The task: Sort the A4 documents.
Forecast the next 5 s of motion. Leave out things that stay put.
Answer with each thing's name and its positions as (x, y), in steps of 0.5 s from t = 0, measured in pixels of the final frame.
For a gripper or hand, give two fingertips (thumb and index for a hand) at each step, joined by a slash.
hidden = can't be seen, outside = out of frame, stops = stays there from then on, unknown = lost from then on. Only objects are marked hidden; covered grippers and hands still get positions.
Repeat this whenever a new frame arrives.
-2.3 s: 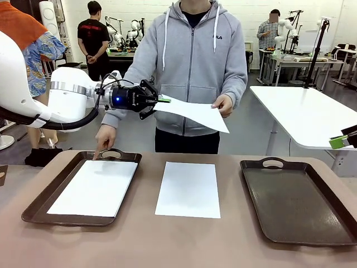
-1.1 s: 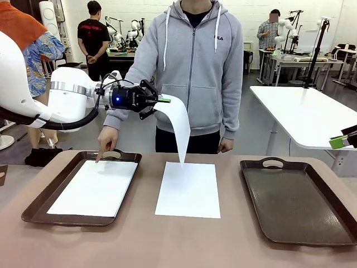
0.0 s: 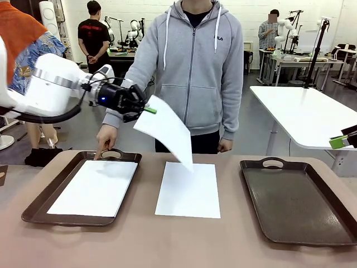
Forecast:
white paper sheet: (168, 129) (132, 150) (124, 159) (118, 170) (111, 178) (104, 182) (102, 183) (100, 184) stops
hand on the left: (108, 150)/(95, 160) (109, 150)/(95, 160) (109, 149)/(96, 159) (108, 148)/(96, 158) (107, 147)/(94, 156) (106, 147)/(93, 155) (105, 146)/(93, 154) (105, 146)/(94, 152) (106, 145)/(95, 150) (108, 142)/(95, 148) (121, 137)/(112, 139)
robot's left gripper: (158, 113)/(157, 113) (125, 133)/(125, 133) (121, 141)/(121, 141) (114, 149)/(114, 149) (104, 165)/(104, 165) (88, 164)/(88, 164) (88, 165)/(87, 166) (86, 172)/(86, 172) (86, 175)/(86, 175) (86, 176)/(83, 176) (88, 173)/(73, 175)

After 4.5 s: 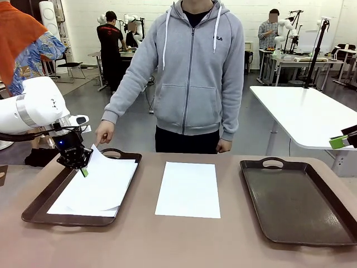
hand on the left: (108, 142)/(95, 148) (121, 137)/(112, 139) (141, 144)/(135, 146) (157, 150)/(153, 151) (156, 150)/(152, 151) (154, 150)/(151, 151) (154, 150)/(150, 151) (154, 150)/(150, 151) (154, 150)/(150, 151) (156, 148)/(153, 150) (158, 143)/(157, 150)
robot's left gripper: (86, 176)/(83, 176) (88, 173)/(73, 175) (84, 168)/(63, 170) (87, 165)/(63, 169) (89, 165)/(66, 170) (88, 165)/(65, 170) (88, 156)/(64, 157) (85, 112)/(64, 108) (85, 111)/(76, 106) (63, 119)/(57, 111) (66, 118)/(60, 111)

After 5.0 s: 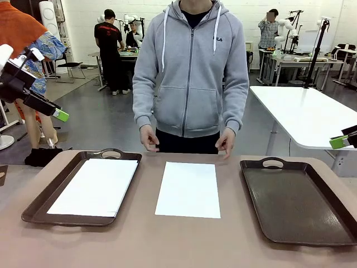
white paper sheet: (189, 190) (189, 190) (186, 188) (194, 181) (190, 138) (191, 134) (190, 133) (187, 131) (184, 130) (184, 130) (187, 130)
hand on the left: (158, 143)/(157, 150) (163, 153)/(161, 166) (166, 157)/(164, 164) (168, 151)/(171, 158) (171, 125)/(167, 127) (173, 123)/(168, 125) (172, 119)/(167, 123) (169, 119)/(164, 123) stops
hand on the right: (216, 146)/(224, 158) (216, 156)/(220, 170) (212, 159)/(214, 168) (203, 155)/(204, 160) (209, 125)/(215, 132) (211, 124)/(217, 128) (212, 121)/(217, 124) (212, 118)/(215, 122) (210, 118)/(213, 122) (235, 132)/(243, 138) (277, 155)/(295, 164)

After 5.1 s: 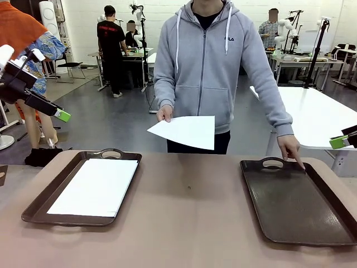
white paper sheet: (187, 131) (184, 130) (179, 132) (176, 134) (178, 133) (177, 133) (176, 132) (176, 131) (175, 131) (173, 132) (172, 133)
hand on the left: (168, 121)/(163, 123) (166, 121)/(161, 123) (160, 122)/(156, 124) (157, 124)/(152, 126) (157, 125)/(152, 127) (158, 124)/(153, 126) (158, 123)/(153, 125) (158, 122)/(153, 125) (157, 123)/(152, 125) stops
hand on the right: (286, 160)/(305, 170) (283, 158)/(304, 167) (279, 155)/(299, 164) stops
robot's right gripper: (344, 135)/(331, 144) (344, 135)/(331, 144) (344, 135)/(331, 144) (344, 135)/(331, 144) (317, 137)/(304, 139) (259, 137)/(248, 127) (222, 138)/(214, 121) (206, 138)/(200, 121) (198, 135)/(193, 116) (201, 139)/(194, 121) (196, 141)/(189, 122)

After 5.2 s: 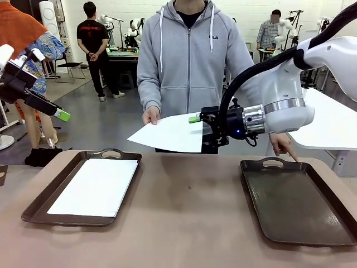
white paper sheet: (171, 133) (170, 133) (169, 133) (168, 133) (168, 133) (166, 133) (171, 142) (182, 143) (180, 143) (209, 141) (241, 156)
hand on the left: (155, 124)/(150, 126) (154, 124)/(149, 126) (153, 124)/(148, 126) (153, 124)/(148, 126) (153, 124)/(148, 127) (152, 124)/(147, 127) (150, 128)/(149, 135) (156, 147)/(153, 151) (151, 149)/(146, 151) stops
robot's right gripper: (196, 142)/(189, 121) (195, 141)/(188, 120) (187, 138)/(182, 120) (183, 134)/(181, 127) (183, 132)/(183, 132) (182, 133)/(182, 133) (183, 133)/(183, 133) (183, 133)/(183, 133) (184, 133)/(184, 133) (211, 131)/(211, 130) (248, 143)/(248, 143)

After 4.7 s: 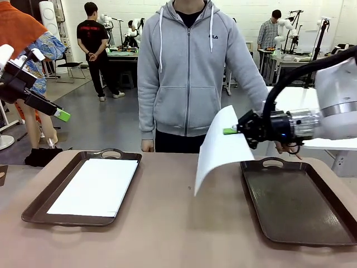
white paper sheet: (221, 145) (254, 163) (258, 180) (267, 180) (273, 185) (285, 188) (290, 193) (289, 192) (289, 193) (288, 195) (287, 197)
robot's right gripper: (225, 134)/(225, 134) (257, 149)/(257, 148) (260, 167)/(260, 167) (274, 169)/(274, 169) (284, 177)/(283, 176) (298, 179)/(298, 179) (302, 185)/(302, 185) (301, 184)/(301, 184) (303, 188)/(303, 188) (300, 189)/(300, 189) (304, 192)/(296, 188)

